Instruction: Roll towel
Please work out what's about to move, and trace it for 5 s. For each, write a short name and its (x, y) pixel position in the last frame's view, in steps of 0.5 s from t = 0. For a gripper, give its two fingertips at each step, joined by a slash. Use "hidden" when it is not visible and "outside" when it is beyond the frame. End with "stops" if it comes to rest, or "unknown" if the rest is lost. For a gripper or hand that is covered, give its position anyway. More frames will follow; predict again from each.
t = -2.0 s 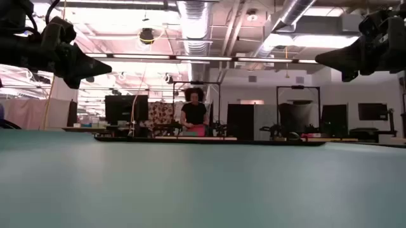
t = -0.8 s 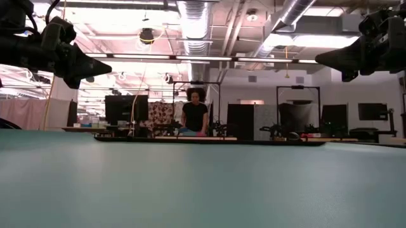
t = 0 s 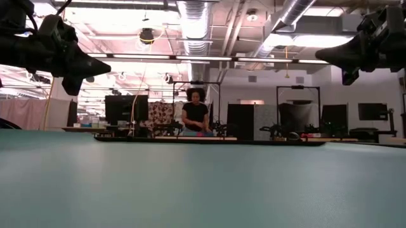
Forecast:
magenta towel: hidden hidden hidden hidden hidden hidden hidden hidden (79, 43) (116, 62) (178, 94)
robot's left gripper: (110, 67)/(110, 67) (94, 5)/(93, 4) outside outside outside outside outside outside outside outside (125, 66)/(116, 68)
robot's right gripper: (311, 55)/(311, 56) (322, 11)/(321, 13) outside outside outside outside outside outside outside outside outside

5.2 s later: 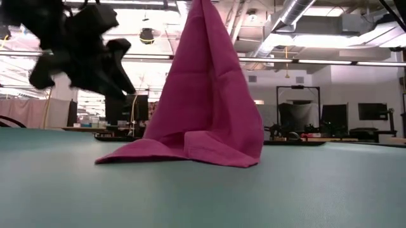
magenta towel: (203, 106) (202, 108) (201, 106) (197, 103) (198, 104) (199, 103) (199, 104) (199, 104) (200, 103) (194, 102) (177, 87)
robot's left gripper: (135, 91)/(128, 97) (152, 128)/(148, 138) (157, 127)/(155, 137) (159, 131)/(158, 138) (155, 118)/(155, 118) (143, 94)/(142, 95) (147, 121)/(141, 136) (158, 119)/(156, 134) (159, 123)/(159, 131) (149, 99)/(149, 99) outside
robot's right gripper: outside (203, 5)/(203, 5) (201, 5)/(201, 5) outside outside outside outside outside outside (208, 6)/(208, 6) (226, 11)/(226, 11)

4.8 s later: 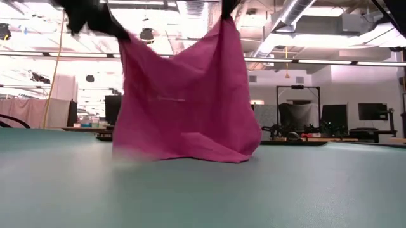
magenta towel: (189, 101) (160, 67) (170, 62) (164, 87) (171, 115) (187, 124) (199, 128) (207, 130) stops
robot's left gripper: (133, 32)/(133, 32) outside outside (98, 8)/(98, 8) (95, 70)/(95, 70) (108, 87)/(112, 92) (118, 95)/(123, 100) (142, 121)/(136, 129) (161, 131)/(154, 146) (161, 133)/(157, 143) (153, 145)/(151, 148)
robot's right gripper: (223, 18)/(223, 18) outside outside (242, 19)/(242, 19) (225, 65)/(225, 65) (224, 67)/(225, 67) (228, 74)/(228, 74) (229, 75)/(229, 75) (229, 75)/(229, 75) (228, 74)/(228, 74) (226, 72)/(226, 72)

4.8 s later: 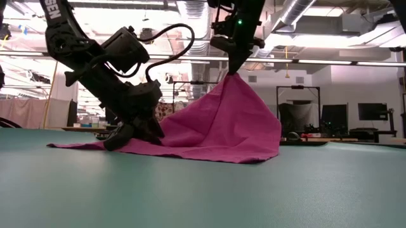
magenta towel: (207, 129) (208, 129) (208, 130) (203, 135) (187, 148) (170, 154) (161, 157) (156, 155) (151, 152) (147, 149) (148, 149)
robot's left gripper: (155, 143)/(152, 148) (154, 135)/(154, 135) (152, 96)/(152, 96) (145, 127)/(145, 127) (129, 154)/(129, 154) (102, 162)/(102, 162) (91, 122)/(91, 122) (84, 128)/(84, 128) (84, 128)/(84, 128) (81, 122)/(81, 122) (77, 134)/(77, 134)
robot's right gripper: (226, 73)/(227, 73) (226, 72)/(226, 72) (231, 75)/(231, 75) (230, 93)/(231, 93) (225, 103)/(230, 101) (200, 87)/(201, 89) (113, 112)/(120, 109) (109, 149)/(121, 139) (120, 138)/(125, 134) (123, 99)/(123, 98) (135, 99)/(135, 99)

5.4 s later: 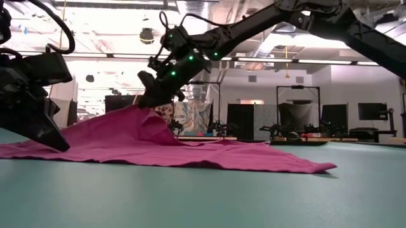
magenta towel: (151, 149) (162, 155) (162, 155) (162, 155) (162, 154) (160, 151) (155, 148) (162, 152) (169, 155) (169, 155) (183, 157)
robot's left gripper: (70, 145)/(70, 145) (69, 145)/(69, 145) (64, 145)/(64, 145) (64, 145)/(64, 145) (64, 145)/(64, 145) (65, 144)/(65, 144) (64, 143)/(64, 143) (46, 140)/(46, 140) (42, 132)/(42, 132) (62, 119)/(62, 119) (55, 128)/(55, 128)
robot's right gripper: (137, 101)/(144, 103) (146, 74)/(152, 77) (130, 125)/(136, 120) (125, 126)/(133, 122) (128, 140)/(134, 136) (132, 118)/(133, 118) (148, 117)/(151, 118) (146, 98)/(156, 105) (169, 120)/(173, 124) (206, 133)/(206, 132) (265, 176)/(265, 176)

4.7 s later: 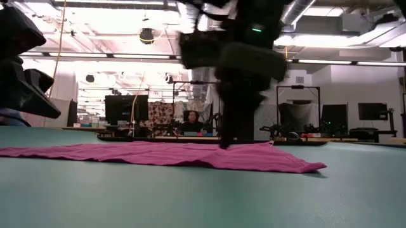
magenta towel: (169, 155) (193, 159) (212, 162) (212, 162) (212, 162) (212, 162) (214, 162) (217, 162) stops
robot's left gripper: (59, 110)/(59, 110) (38, 145)/(38, 145) (26, 122)/(26, 122) outside outside outside outside outside outside outside outside
robot's right gripper: (215, 151)/(216, 151) (310, 180)/(310, 179) (328, 117)/(328, 117) (402, 84)/(372, 89) outside outside outside outside outside outside outside

